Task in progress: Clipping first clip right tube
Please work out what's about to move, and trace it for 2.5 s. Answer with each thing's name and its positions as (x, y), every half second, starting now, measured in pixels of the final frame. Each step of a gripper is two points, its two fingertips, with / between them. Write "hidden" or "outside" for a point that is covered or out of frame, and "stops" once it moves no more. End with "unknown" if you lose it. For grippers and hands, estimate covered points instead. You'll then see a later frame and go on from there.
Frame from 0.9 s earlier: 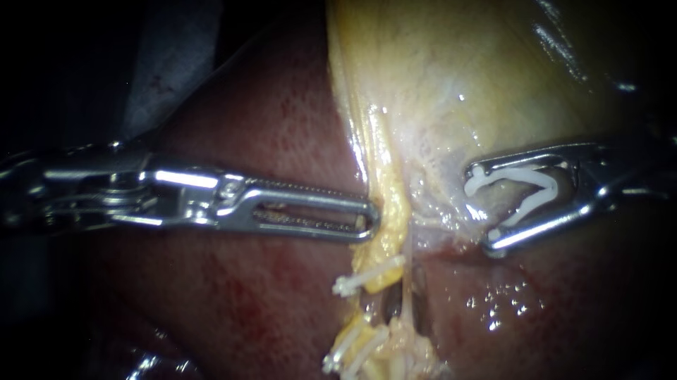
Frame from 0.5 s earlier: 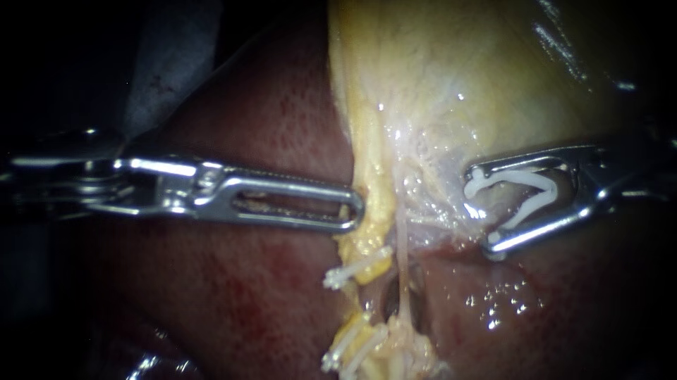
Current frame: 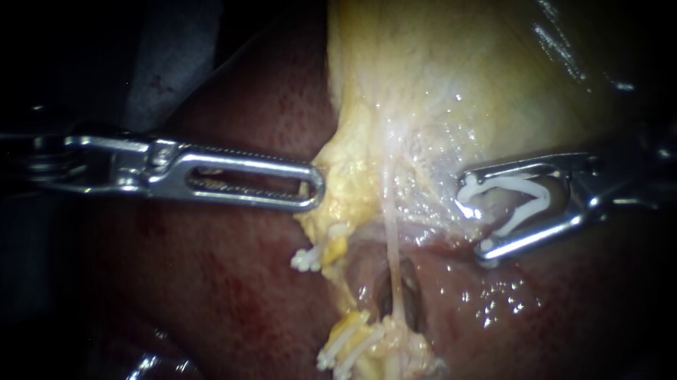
white surgical clip: (507, 207) (467, 254) (450, 276) (431, 290) (412, 290) (406, 296)
right gripper: (460, 180)/(479, 261) (421, 225)/(437, 307) (408, 249)/(423, 325) (394, 264)/(405, 338) (374, 267)/(386, 337) (369, 272)/(381, 340)

